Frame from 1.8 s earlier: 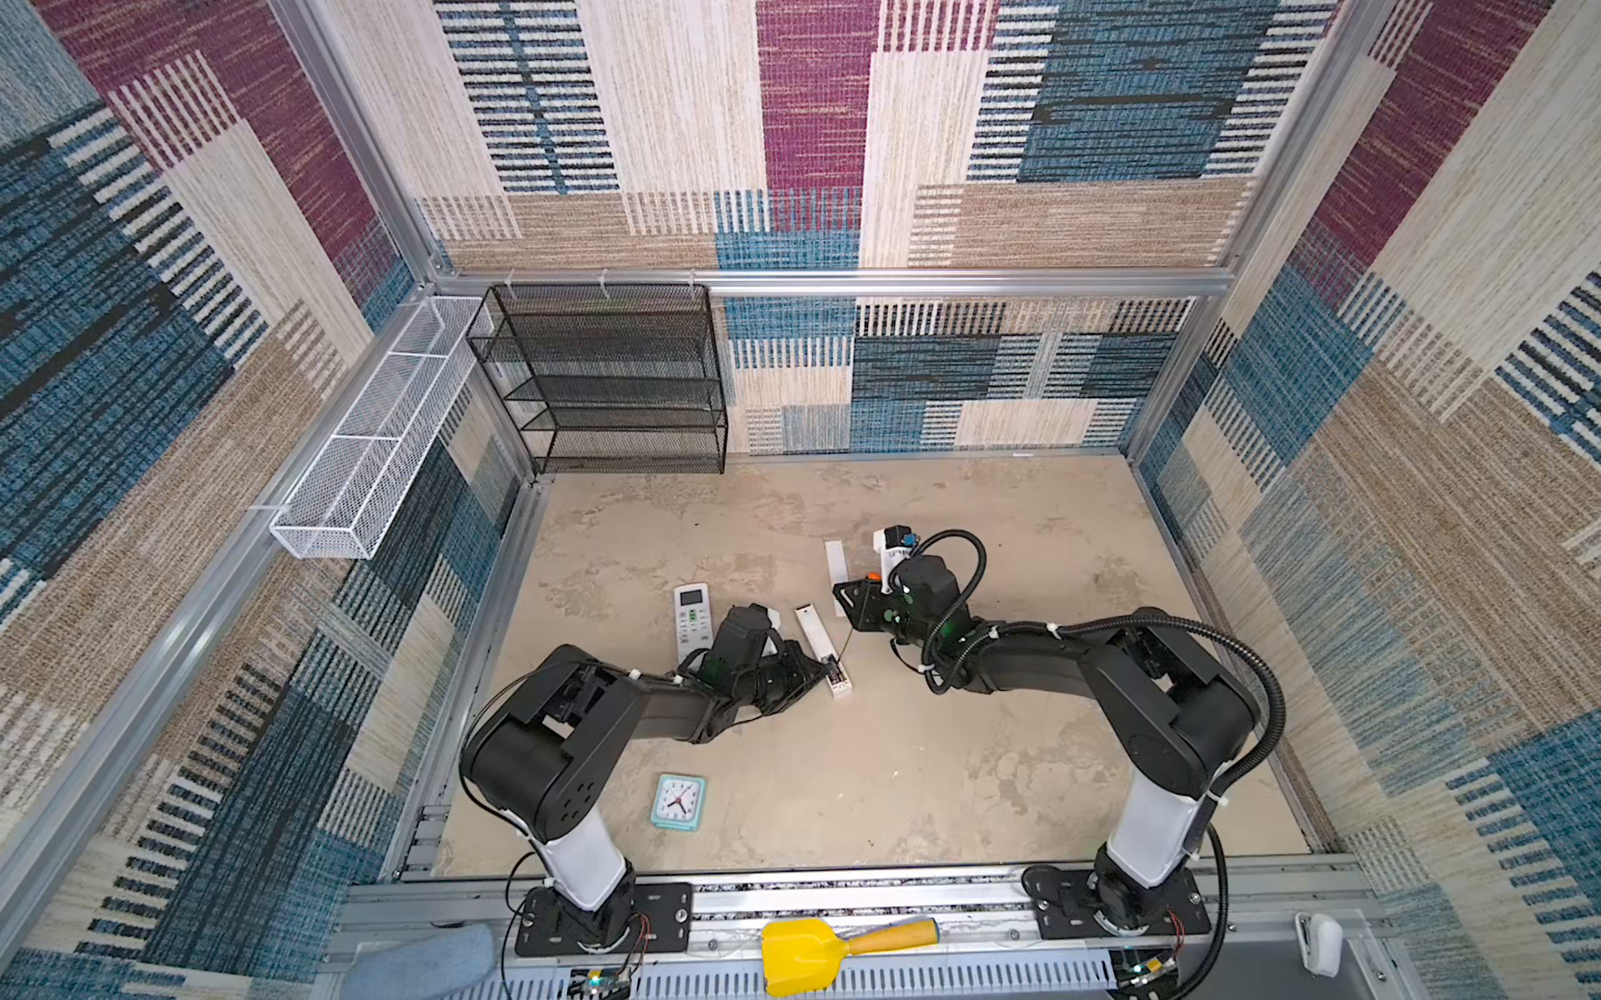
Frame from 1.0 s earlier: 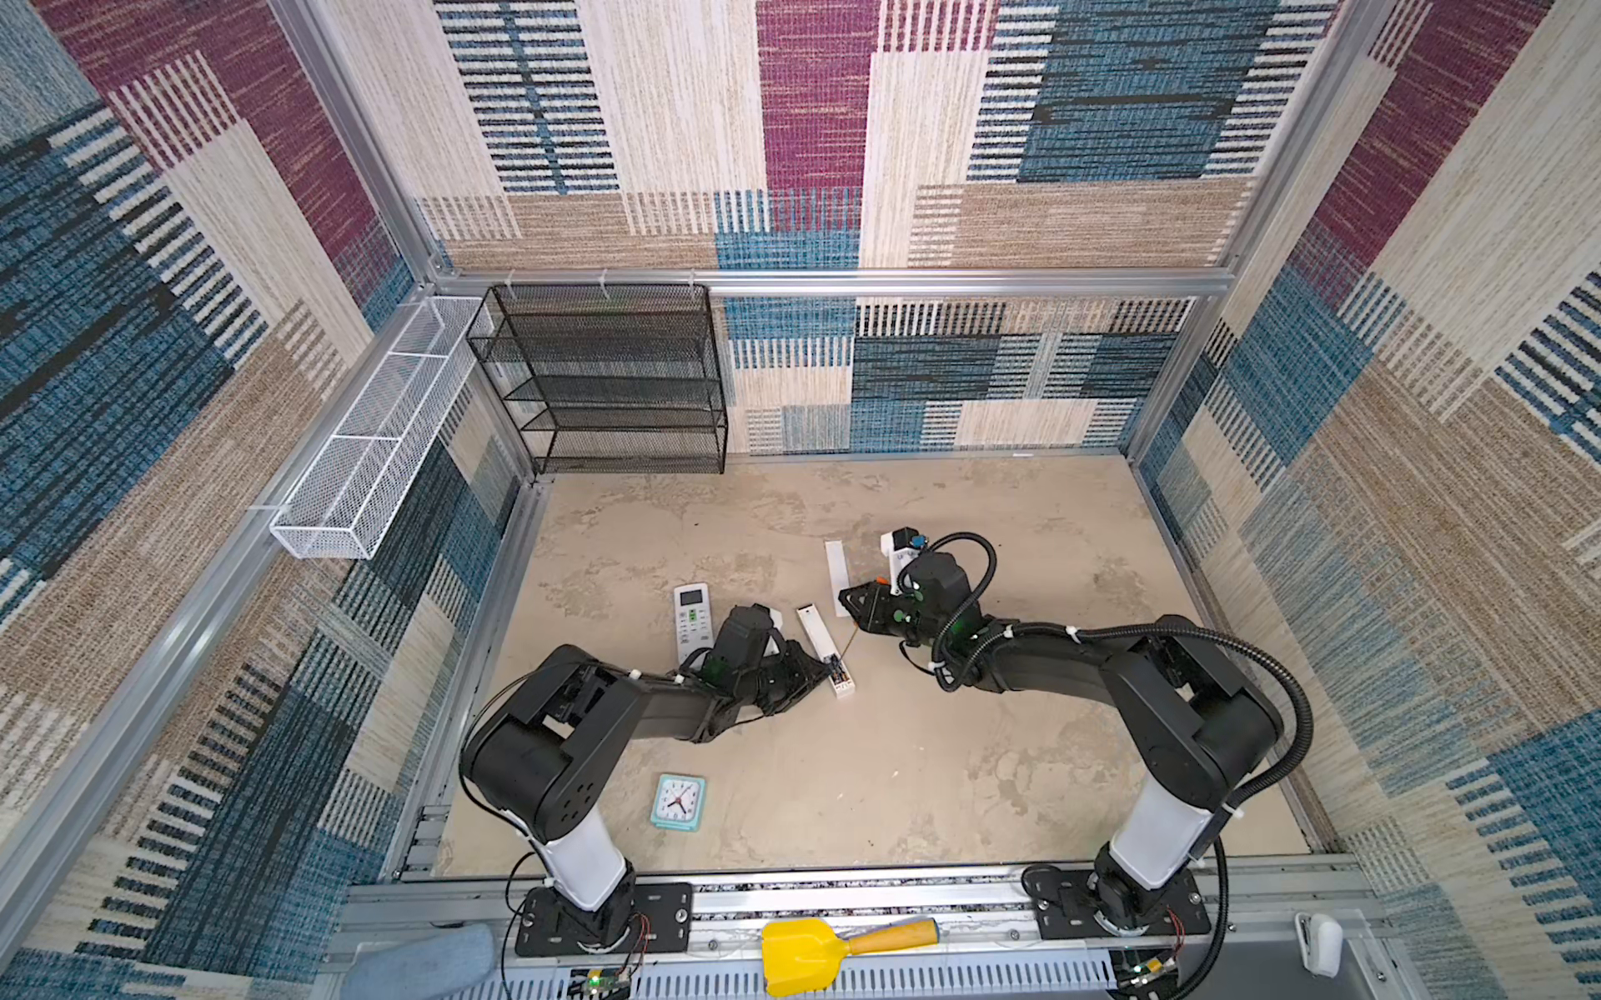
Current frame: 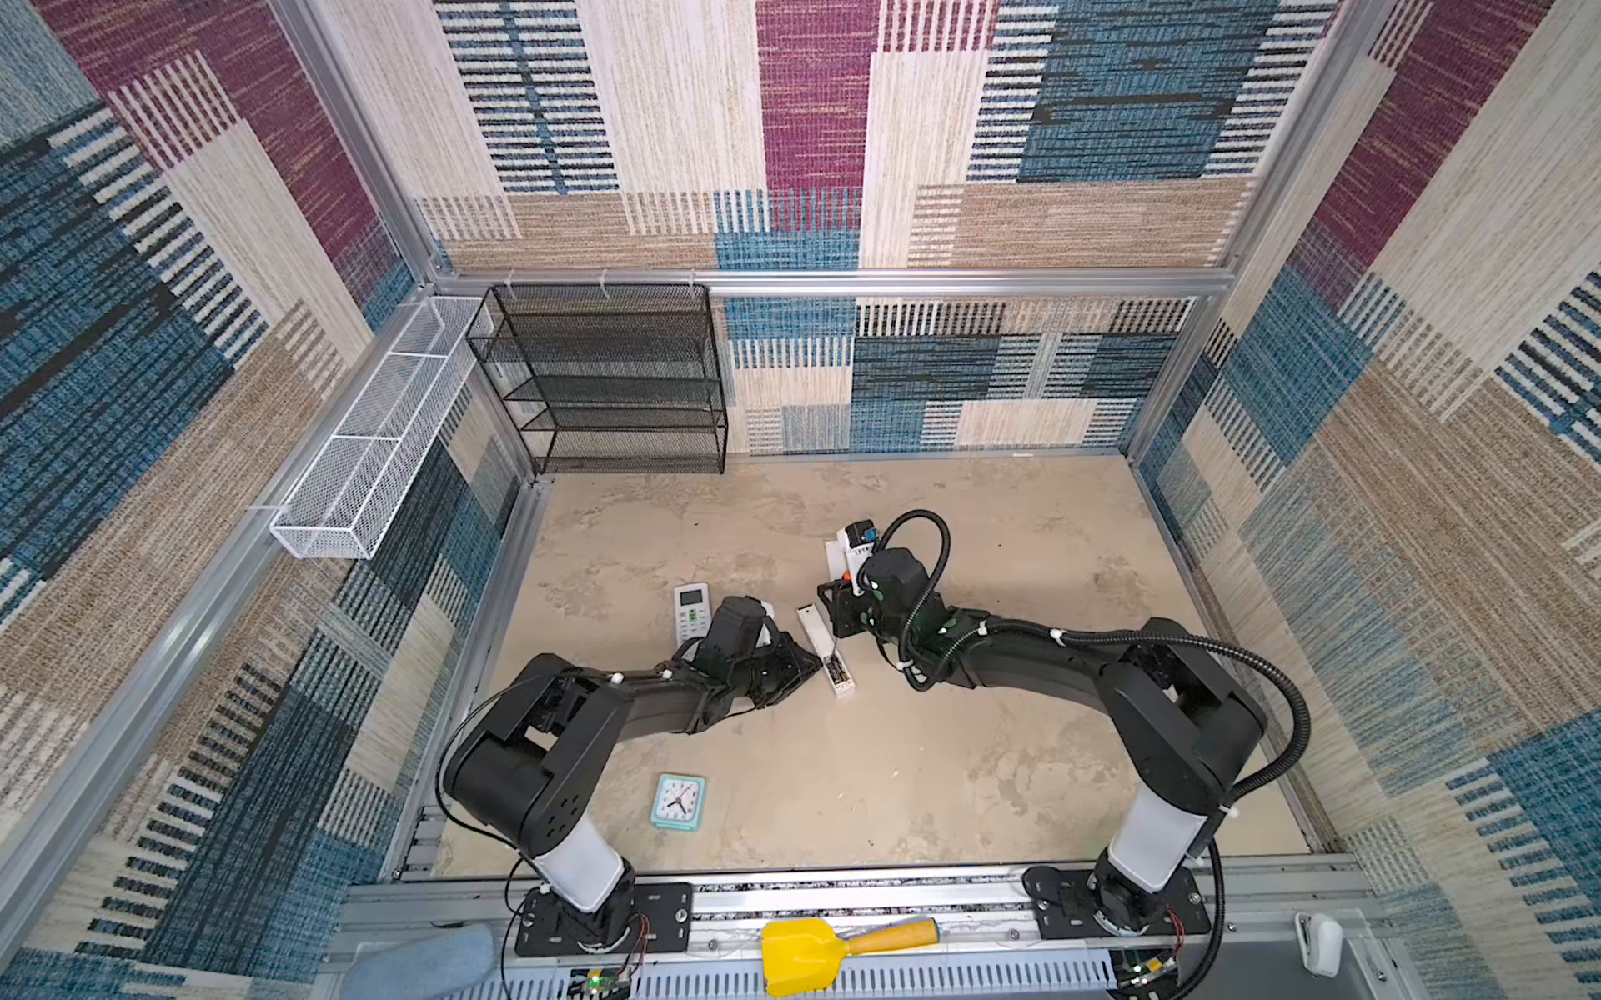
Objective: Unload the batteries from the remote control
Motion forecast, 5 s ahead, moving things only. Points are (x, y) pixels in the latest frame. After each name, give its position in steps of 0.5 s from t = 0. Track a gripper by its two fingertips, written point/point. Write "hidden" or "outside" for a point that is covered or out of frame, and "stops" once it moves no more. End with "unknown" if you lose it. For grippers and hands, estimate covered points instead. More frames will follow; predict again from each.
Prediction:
robot's left gripper: (815, 668)/(821, 663) (816, 672)/(821, 667) (827, 677)/(831, 674) (829, 676)/(831, 674) (829, 676)/(831, 674) (829, 675)/(830, 674) (829, 673)/(830, 673) (819, 632)/(823, 629) (731, 554)/(734, 551) (785, 638)/(793, 633) (823, 670)/(830, 664)

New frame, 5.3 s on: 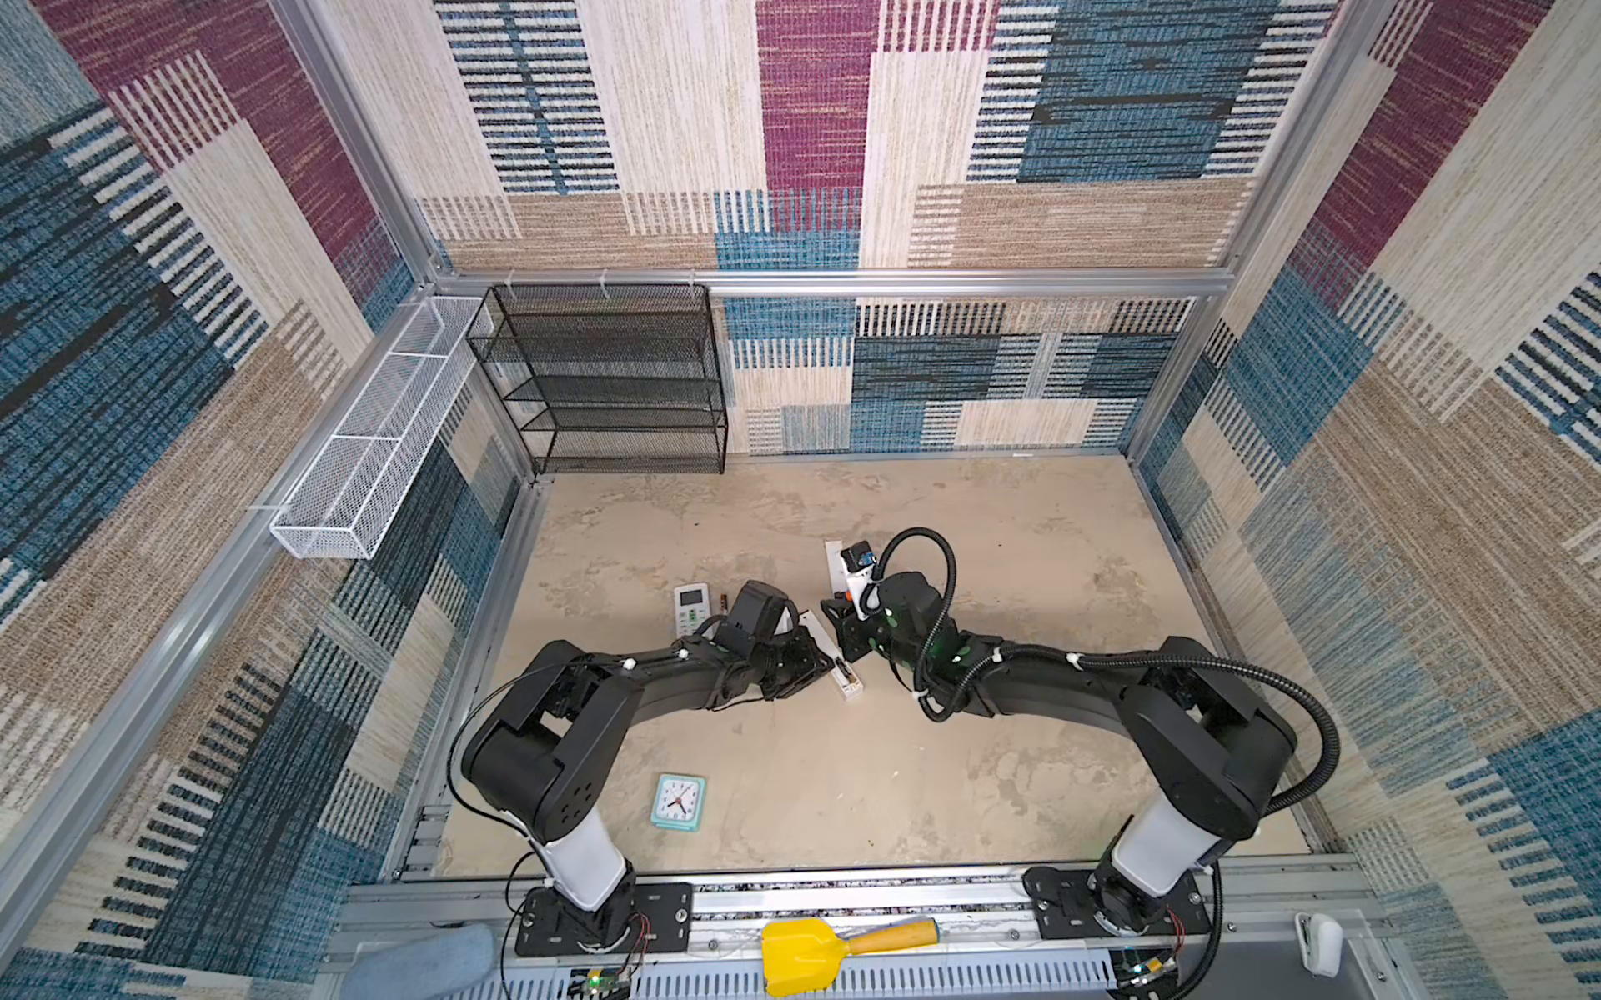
orange-handled screwdriver: (848, 630) (847, 636) (845, 640) (845, 640) (853, 649) (863, 653) (888, 638) (908, 639) (910, 633) (907, 628) (900, 624)
robot's left gripper: (826, 669)/(833, 664) (829, 675)/(835, 670) (837, 674)/(839, 672) (841, 679)/(843, 679) (840, 674)/(845, 671) (839, 679)/(850, 672) (841, 661)/(868, 654) (843, 656)/(867, 655) (833, 654)/(847, 652) (815, 637)/(825, 630) (806, 636)/(819, 623)
robot's right gripper: (822, 605)/(835, 598) (821, 610)/(833, 603) (815, 614)/(827, 606) (818, 607)/(831, 600) (829, 615)/(842, 609) (833, 626)/(846, 619) (873, 602)/(886, 599) (889, 607)/(901, 605) (892, 602)/(905, 600) (884, 597)/(897, 595) (880, 592)/(893, 590)

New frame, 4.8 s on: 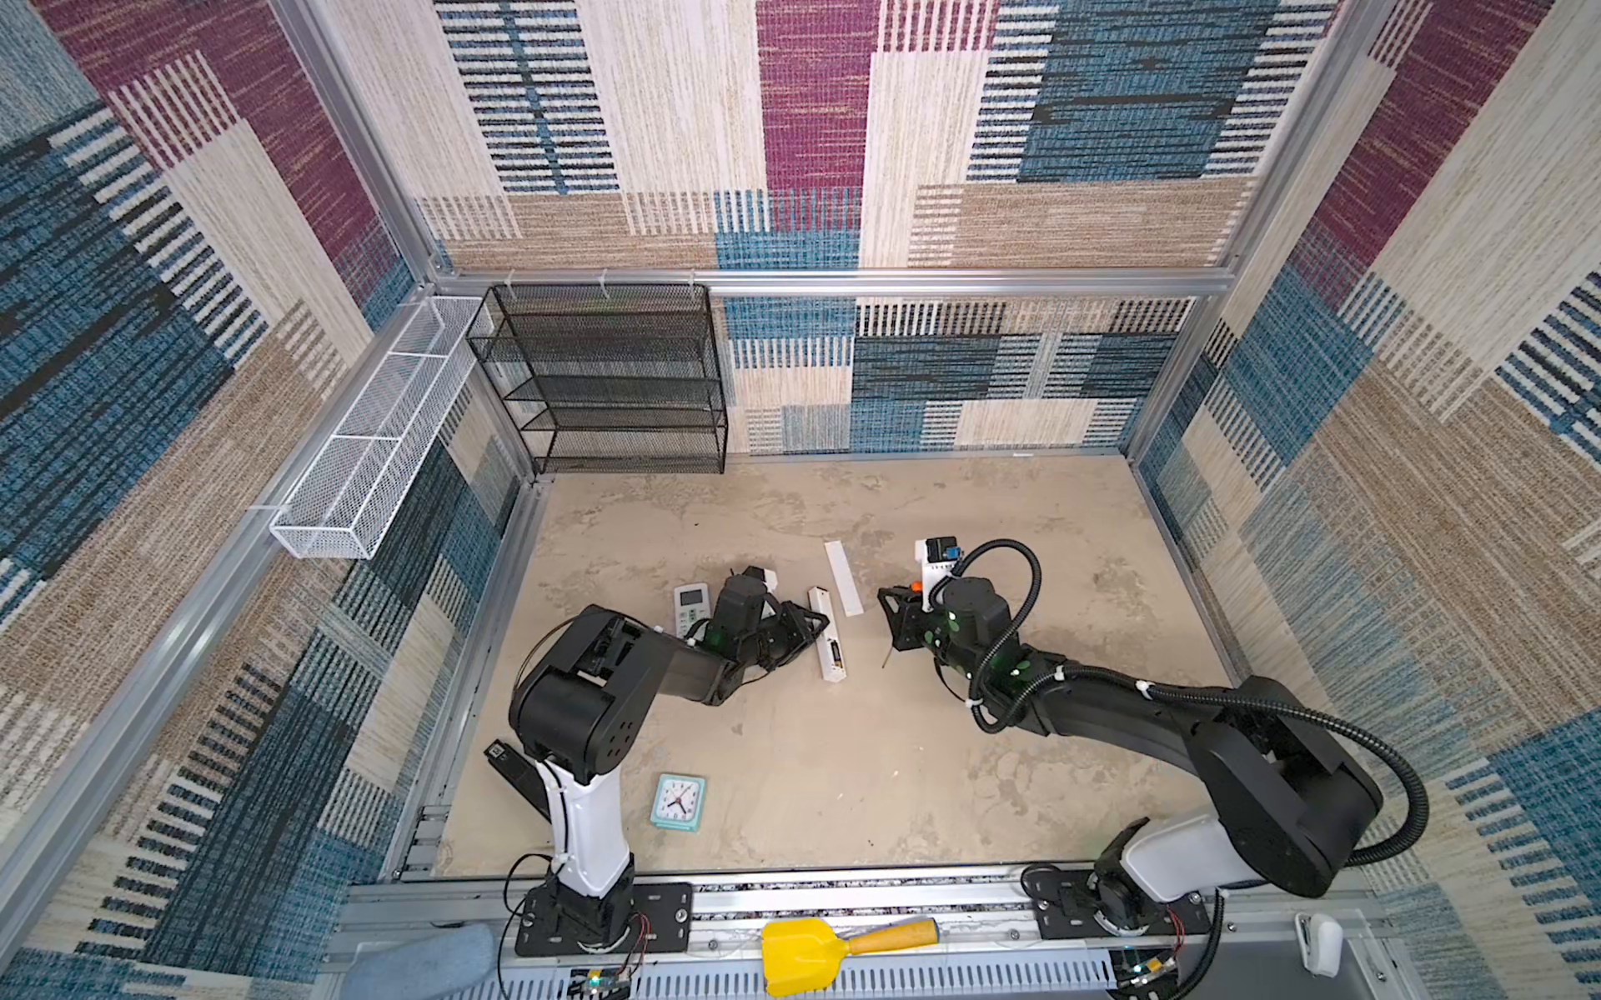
orange-handled screwdriver: (901, 625) (898, 623) (877, 593) (853, 580) (853, 585) (853, 585) (853, 585) (856, 585) (856, 593) (846, 614) (844, 619)
robot's left gripper: (816, 630)/(824, 623) (792, 639)/(811, 622) (797, 622)/(815, 619) (833, 632)/(850, 645) (848, 626)/(850, 628) (847, 624)/(849, 625) (847, 621)/(848, 623) (819, 602)/(855, 630) (796, 626)/(830, 634) (802, 658)/(817, 649) (819, 662)/(830, 654)
robot's right gripper: (881, 592)/(893, 590) (879, 589)/(891, 588) (855, 566)/(867, 564) (818, 560)/(828, 556) (818, 572)/(826, 568) (820, 571)/(829, 567) (820, 573)/(829, 569) (822, 570)/(831, 565) (828, 576)/(840, 568) (815, 590)/(825, 580) (812, 599)/(823, 588)

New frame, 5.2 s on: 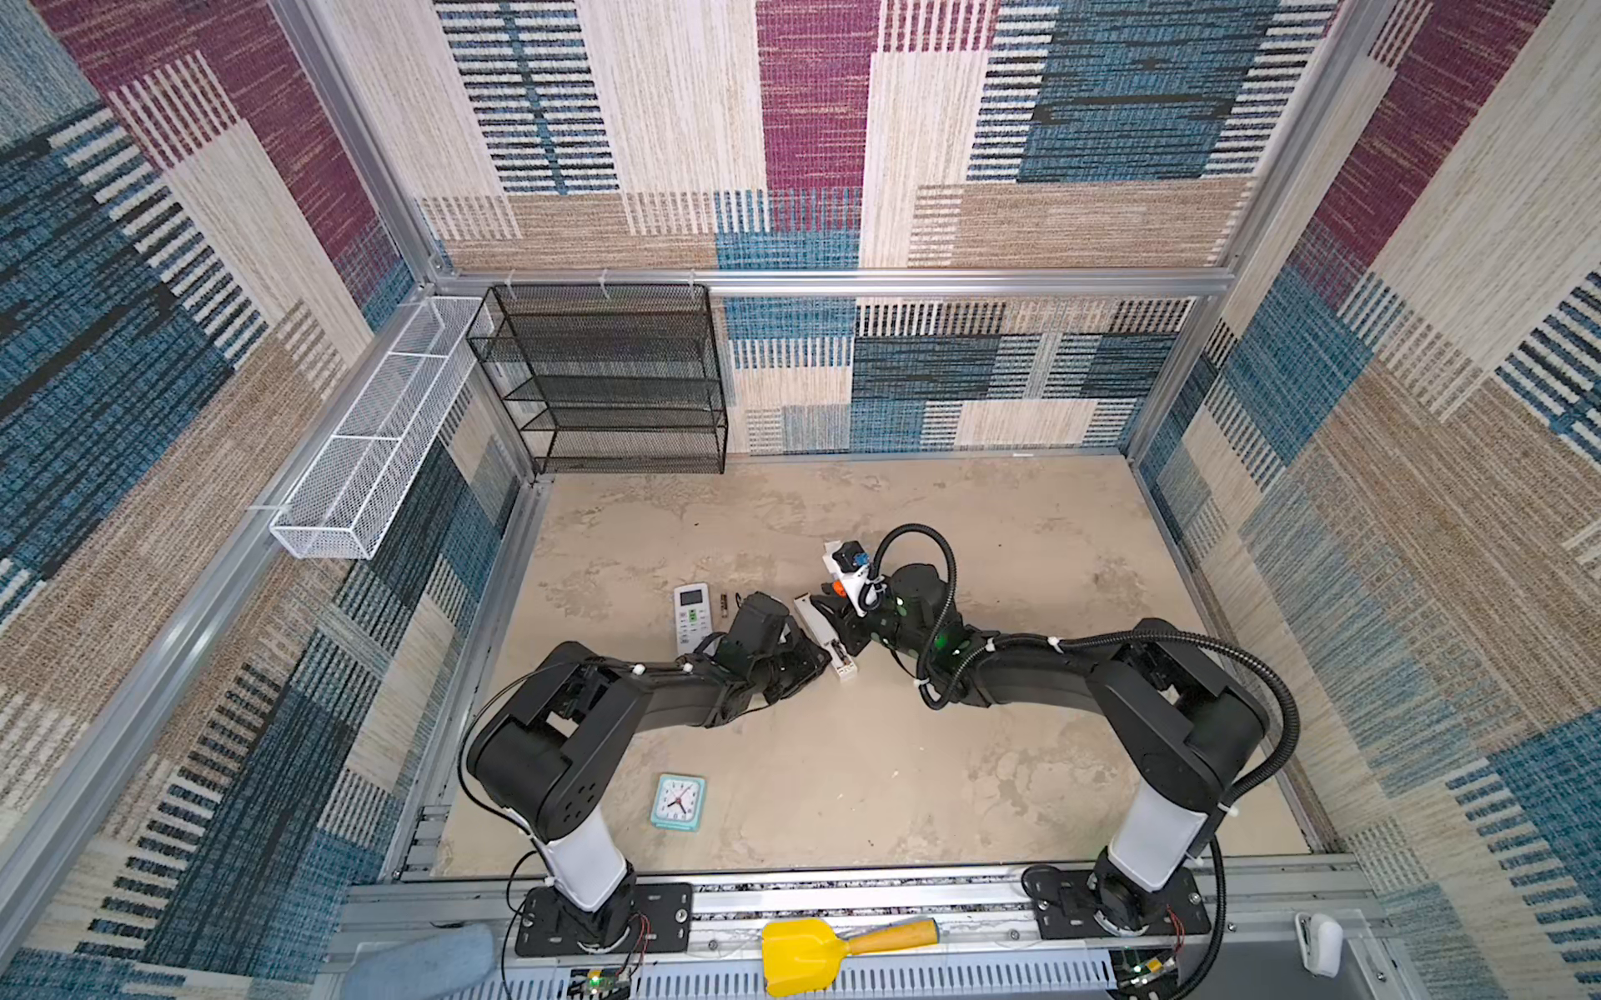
orange-handled screwdriver: (843, 620) (846, 614) (848, 611) (846, 613) (852, 613) (866, 610) stops
robot's right gripper: (811, 600)/(822, 589) (811, 597)/(822, 588) (823, 583)/(834, 578) (822, 583)/(834, 577) (835, 585)/(846, 581) (849, 584)/(859, 583) (855, 585)/(865, 583) (858, 591)/(868, 589) (861, 591)/(869, 593) (873, 584)/(883, 586) (858, 594)/(870, 592)

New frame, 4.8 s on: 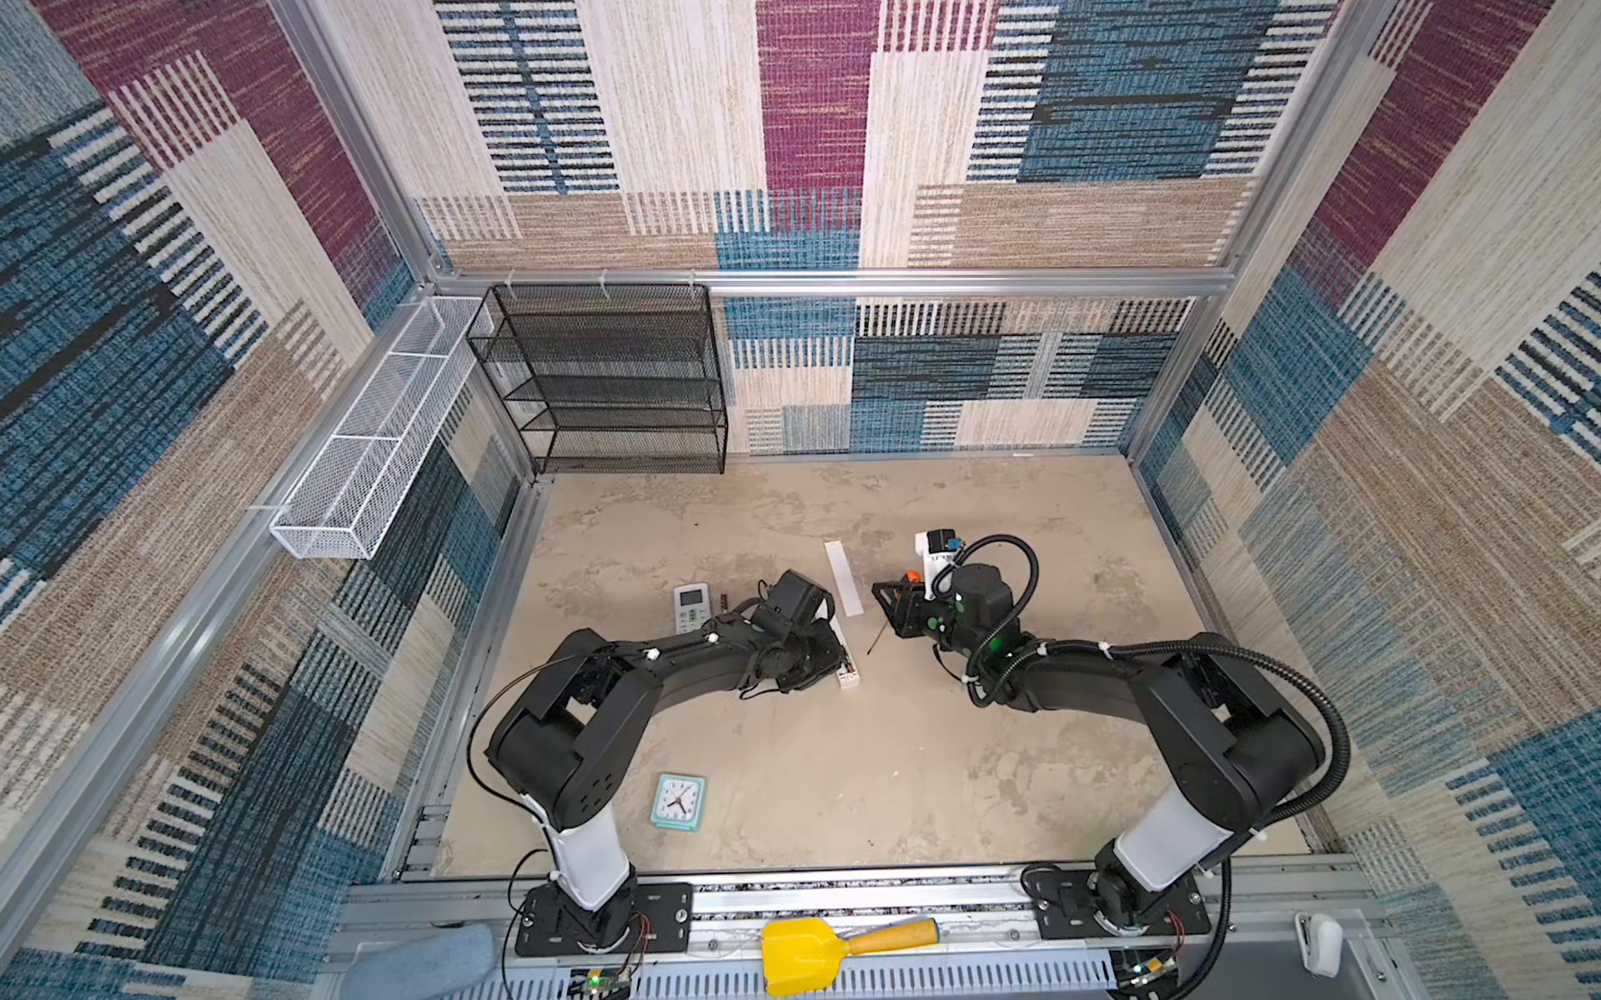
orange-handled screwdriver: (891, 615) (863, 619) (860, 622) (855, 619) (853, 627) stops
robot's right gripper: (873, 588)/(884, 587) (840, 594)/(852, 590) (839, 599)/(851, 594) (830, 594)/(843, 589) (829, 609)/(842, 604) (840, 599)/(853, 595) (836, 601)/(849, 596) (839, 611)/(852, 605) (840, 613)/(853, 610) (839, 616)/(852, 614) (837, 602)/(851, 598)

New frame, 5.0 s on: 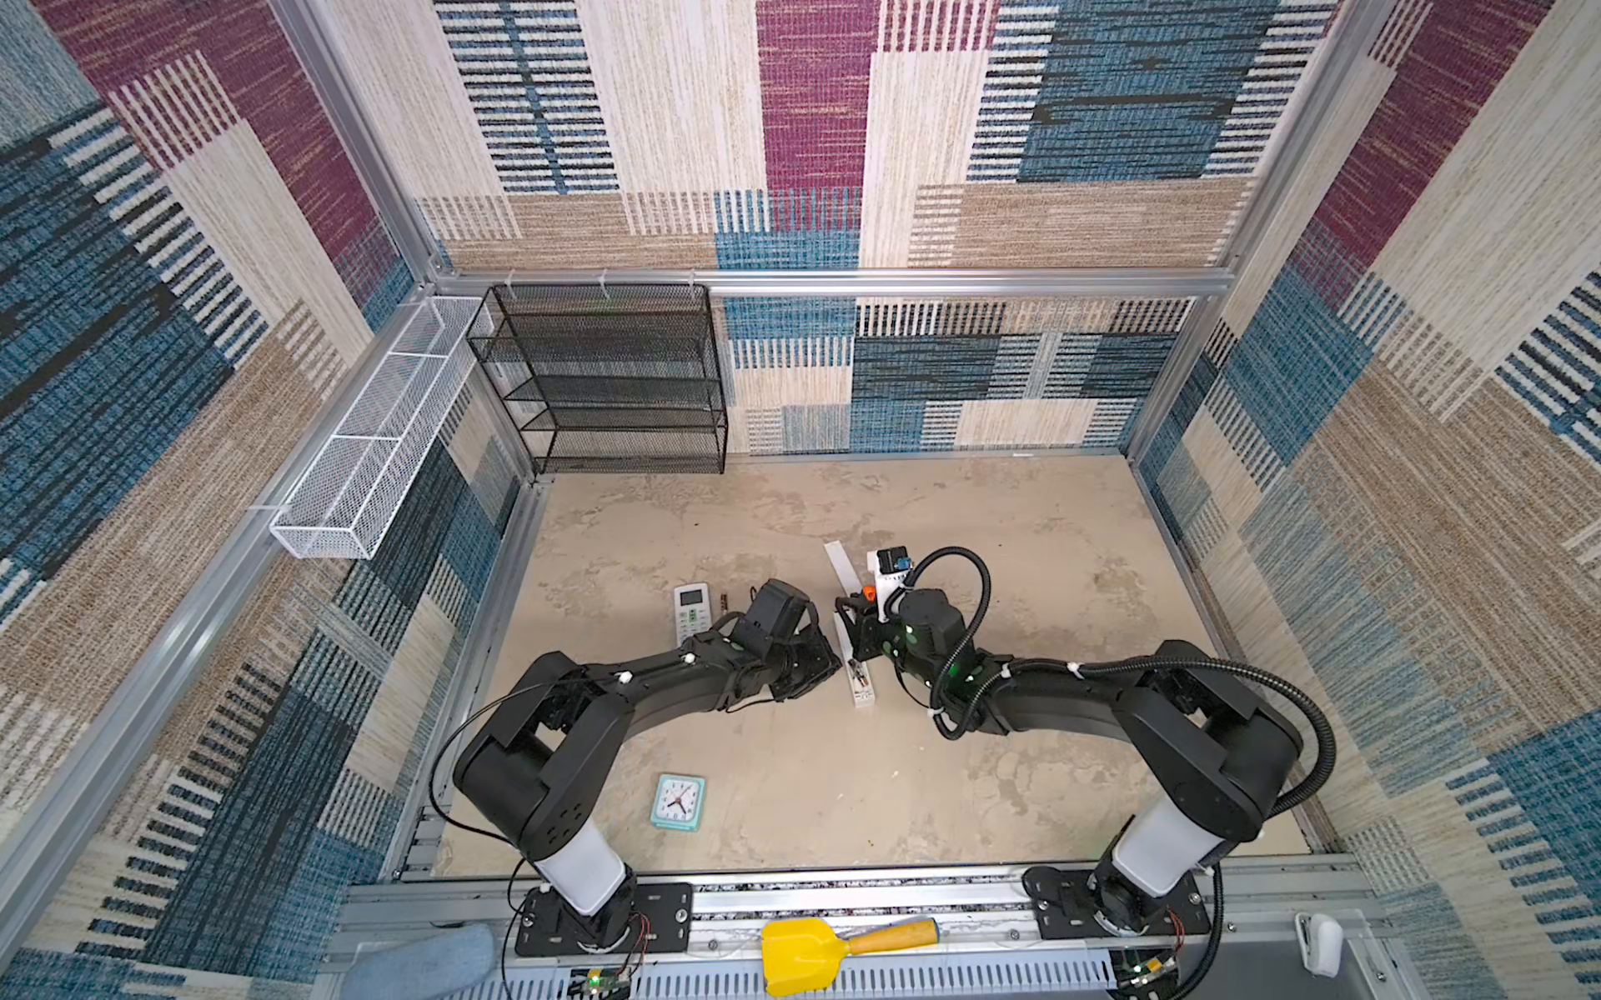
orange-handled screwdriver: (863, 630) (868, 621) (866, 627) (866, 627) (878, 622) (951, 600) (977, 620) (990, 651) (993, 657) hidden (993, 657)
white remote with display: (693, 625) (693, 625) (693, 625) (693, 625) (693, 625) (693, 625) (693, 625) (693, 625) (690, 628) (695, 637) (733, 623)
robot's left gripper: (831, 669)/(840, 663) (839, 696)/(840, 696) (849, 692)/(849, 692) (853, 686)/(853, 686) (836, 688)/(840, 685) (793, 627)/(809, 619) (677, 616)/(720, 601) (668, 634)/(717, 619) (672, 638)/(710, 629) (680, 648)/(713, 636) (725, 633)/(755, 617)
robot's right gripper: (837, 602)/(851, 598) (851, 589)/(864, 587) (843, 602)/(856, 599) (842, 602)/(854, 599) (845, 592)/(858, 590) (923, 556)/(936, 555) (969, 621)/(983, 621) (975, 629)/(999, 629) (977, 603)/(1003, 604) (860, 618)/(882, 614) (772, 644)/(792, 639)

